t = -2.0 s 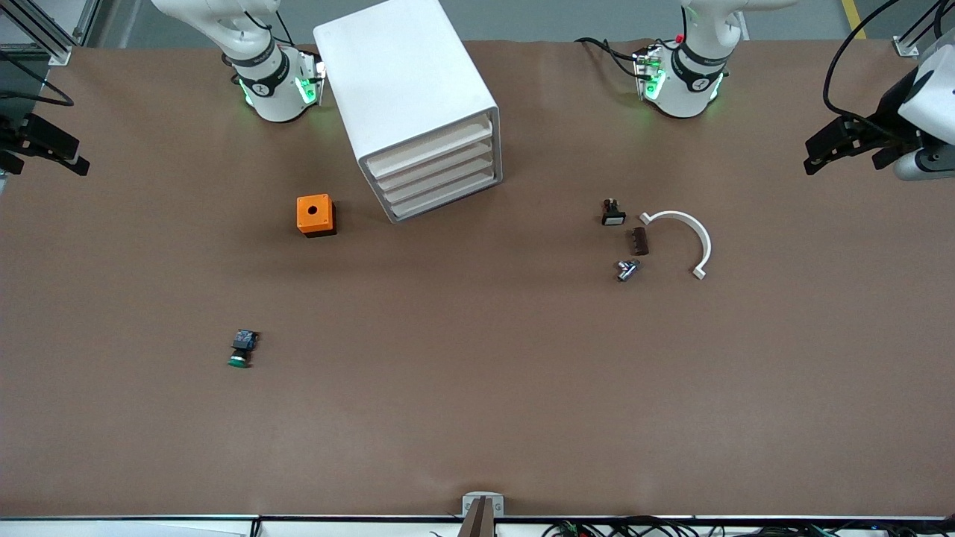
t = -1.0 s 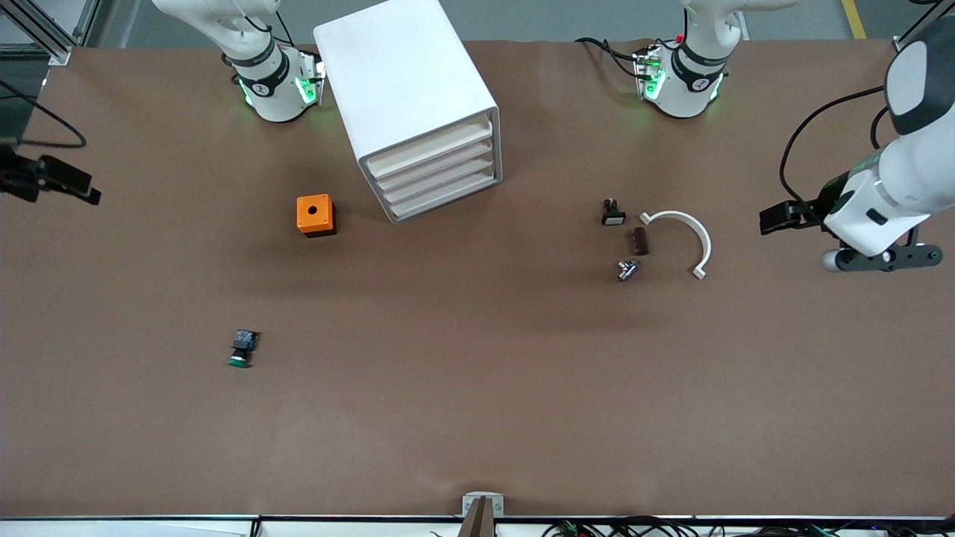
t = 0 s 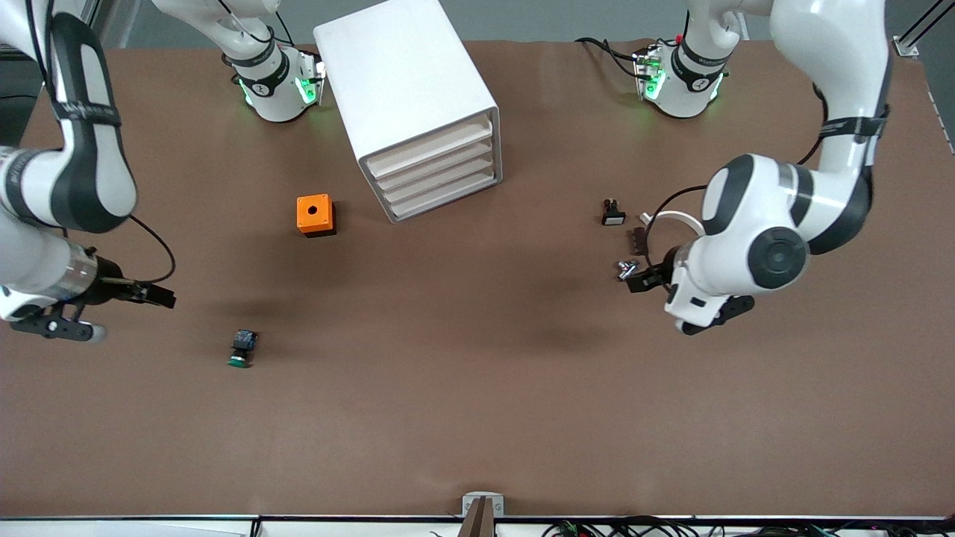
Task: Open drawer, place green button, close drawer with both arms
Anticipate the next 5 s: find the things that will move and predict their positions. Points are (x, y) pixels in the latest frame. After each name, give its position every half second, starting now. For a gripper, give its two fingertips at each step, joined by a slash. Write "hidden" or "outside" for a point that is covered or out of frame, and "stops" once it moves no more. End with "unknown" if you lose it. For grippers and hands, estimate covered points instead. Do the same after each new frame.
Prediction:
green push button: (243, 349) (243, 349) (243, 349) (243, 349) (244, 349) (246, 349) (254, 346) (299, 315) (345, 280) (382, 248) (435, 223)
white drawer: (419, 146) (419, 146) (419, 146) (419, 146) (419, 146) (419, 146) (419, 146) (423, 152) (438, 177) (447, 197) (448, 198)
robot's left gripper: (634, 280)/(675, 262) (568, 270)/(604, 247) (518, 258)/(540, 224) (492, 241)/(499, 204) (471, 224)/(466, 193) (456, 198)/(450, 176) (450, 183)/(446, 169) (447, 176)/(446, 172) (466, 216)/(465, 212) (477, 243)/(476, 230) (496, 279)/(493, 246)
robot's right gripper: (126, 296)/(171, 303) (180, 324)/(220, 333) (213, 338)/(251, 346) (222, 335)/(258, 344) (224, 333)/(259, 342) (239, 336)/(255, 340) (253, 330)/(268, 336) (302, 294)/(318, 303) (352, 259)/(366, 271) (387, 228)/(400, 241) (443, 206)/(454, 219)

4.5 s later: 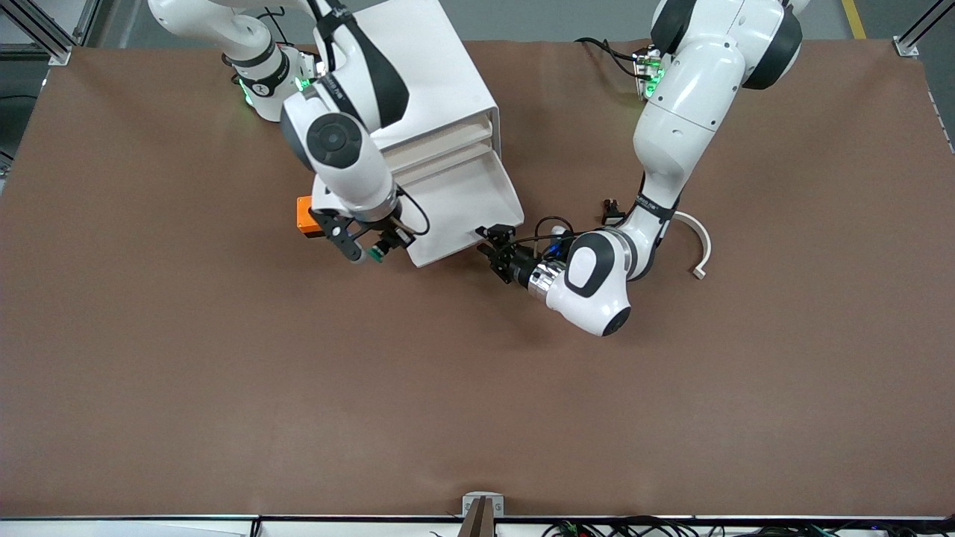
green push button: (384, 246) (437, 222) (447, 218) (456, 214) (466, 210) (466, 210) (467, 209) (467, 209) hidden hidden hidden
white drawer: (448, 198) (448, 198) (448, 198) (448, 198) (448, 198) (448, 198) (448, 198) (442, 187) (429, 164) (419, 146) (419, 146)
robot's left gripper: (477, 244)/(476, 230) (499, 283)/(495, 250) (554, 328)/(548, 292) (578, 338)/(575, 297) (584, 334)/(593, 290) (562, 324)/(588, 289) (499, 294)/(536, 275) (459, 266)/(495, 254) (442, 235)/(478, 227) (427, 205)/(462, 195) (427, 201)/(460, 189)
robot's right gripper: (391, 227)/(403, 240) (444, 206)/(455, 218) (452, 202)/(462, 215) (462, 197)/(471, 210) (469, 193)/(479, 207) (470, 183)/(491, 210) (426, 199)/(458, 227) (320, 220)/(361, 245) (226, 217)/(273, 238) (151, 228)/(199, 243) (102, 236)/(153, 239)

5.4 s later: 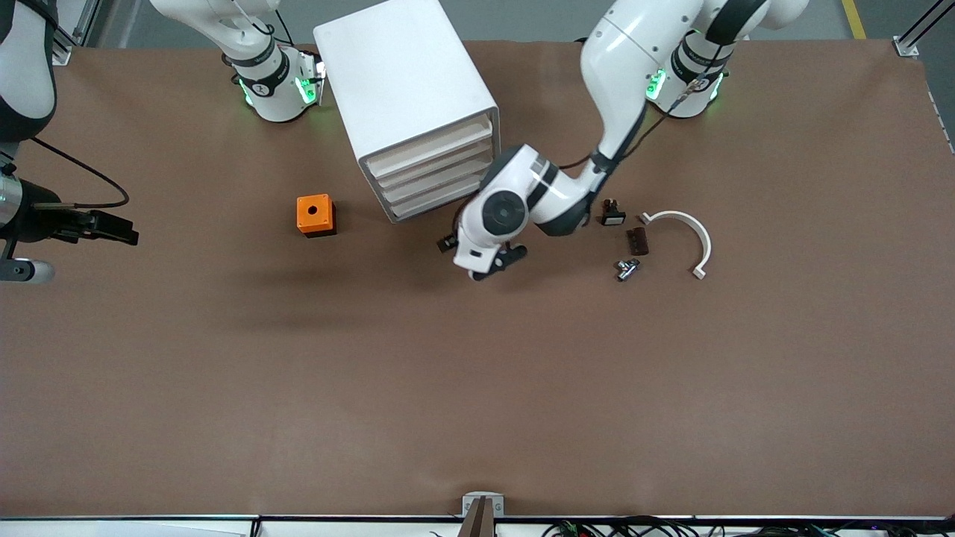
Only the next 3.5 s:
robot's left gripper: (449, 244)/(482, 226) (541, 303)/(579, 283) (674, 312)/(716, 287) (788, 255)/(843, 238) (816, 187)/(880, 180) (809, 146)/(872, 142) (791, 146)/(854, 143) (794, 146)/(857, 143)
robot's right gripper: (80, 237)/(135, 239) (75, 231)/(130, 233) (28, 218)/(89, 220) (20, 194)/(82, 196) (26, 172)/(87, 173) (25, 166)/(85, 163) (7, 174)/(69, 170) (7, 174)/(71, 169)

